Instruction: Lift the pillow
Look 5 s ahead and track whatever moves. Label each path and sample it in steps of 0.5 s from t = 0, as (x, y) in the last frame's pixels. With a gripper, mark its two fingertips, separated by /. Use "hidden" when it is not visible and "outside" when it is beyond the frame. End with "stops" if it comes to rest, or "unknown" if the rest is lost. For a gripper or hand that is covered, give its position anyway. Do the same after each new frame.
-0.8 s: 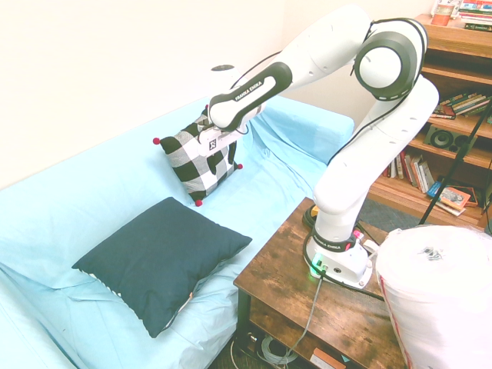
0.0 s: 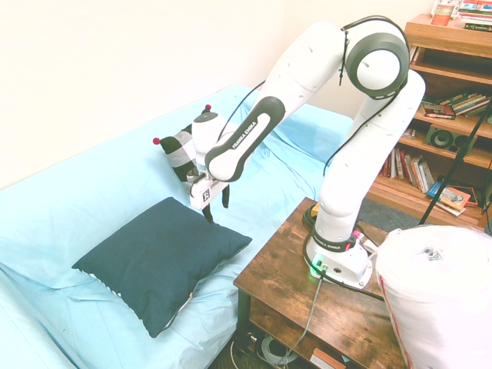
blue and white striped pillow: (160, 261) (160, 261) (160, 261) (160, 261) (152, 252) (136, 236) (124, 219) (115, 210) (108, 205) stops
robot gripper: (211, 223)/(226, 208) (204, 268)/(221, 253) (204, 302)/(220, 282) (199, 310)/(215, 291) (178, 285)/(194, 267) (153, 248)/(170, 231) (130, 214)/(148, 199) (111, 191)/(130, 178) (95, 184)/(117, 171) (96, 181)/(117, 169) (128, 175)/(148, 163)

